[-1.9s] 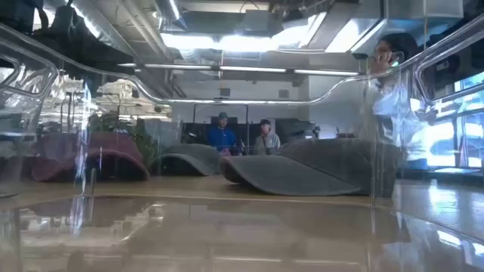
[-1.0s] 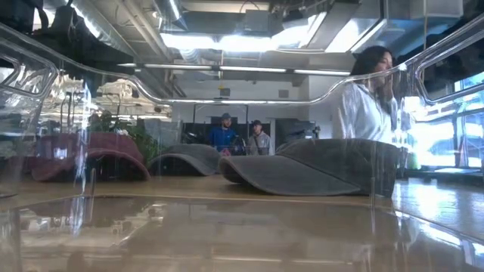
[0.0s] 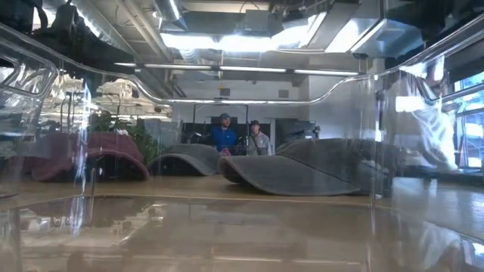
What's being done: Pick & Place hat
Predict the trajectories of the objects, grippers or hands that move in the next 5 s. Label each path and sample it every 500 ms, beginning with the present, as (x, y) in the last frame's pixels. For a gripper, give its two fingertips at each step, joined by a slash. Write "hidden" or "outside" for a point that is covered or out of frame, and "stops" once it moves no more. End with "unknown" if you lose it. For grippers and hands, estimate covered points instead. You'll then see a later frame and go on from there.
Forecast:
dark gray baseball cap: hidden hidden hidden hidden hidden hidden (476, 178) (472, 137) (424, 57) hidden (325, 11)

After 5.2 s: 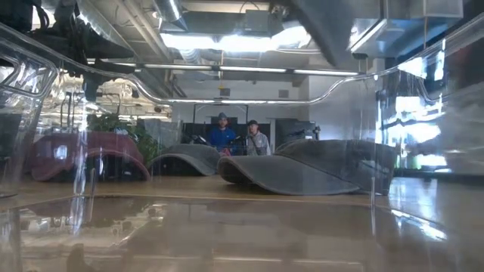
dark gray baseball cap: (325, 11) (299, 45) (272, 79) (246, 113) stops
right gripper: outside outside outside outside (333, 68)/(367, 76) (333, 98)/(371, 106) (333, 125)/(374, 132) (333, 144)/(371, 151) (333, 153)/(353, 156) (331, 153)/(343, 156) (324, 134)/(335, 136)

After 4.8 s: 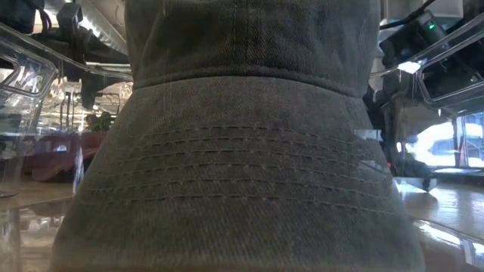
dark gray baseball cap: (246, 113) (246, 113) (246, 113) (246, 113) (246, 113) (253, 125) (261, 141) (263, 147) stops
dark gray baseball cap: hidden hidden hidden hidden hidden hidden (219, 19) (276, 38) (257, 94) stops
left gripper: (136, 58)/(136, 71) (136, 58)/(136, 71) (136, 58)/(136, 71) (139, 62)/(139, 76) (139, 63)/(139, 77) (139, 64)/(139, 79) (139, 64)/(139, 81) (139, 64)/(139, 82) (139, 64)/(139, 82) (139, 60)/(139, 77) (136, 53)/(136, 71)
right gripper: (329, 151)/(340, 153) (315, 108)/(327, 110) outside outside outside outside outside outside outside outside outside

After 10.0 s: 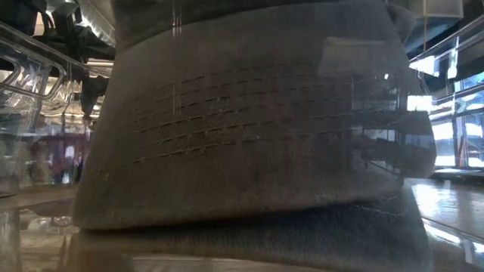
dark gray baseball cap: (263, 147) (260, 150) (259, 151) (256, 151) (243, 151) (236, 151) stops
dark gray baseball cap: (257, 98) (246, 114) (241, 123) (239, 127) (230, 127) (225, 127) stops
dark gray baseball cap: hidden (291, 11) (277, 42) (255, 83) (242, 83) (236, 83) stops
left gripper: (136, 53)/(136, 71) (136, 53)/(136, 71) (136, 53)/(136, 71) (136, 53)/(136, 71) (136, 53)/(136, 71) (136, 53)/(136, 71) (137, 54)/(137, 72) (141, 55)/(141, 73) (147, 57)/(147, 74) (169, 57)/(169, 74) (186, 54)/(186, 73)

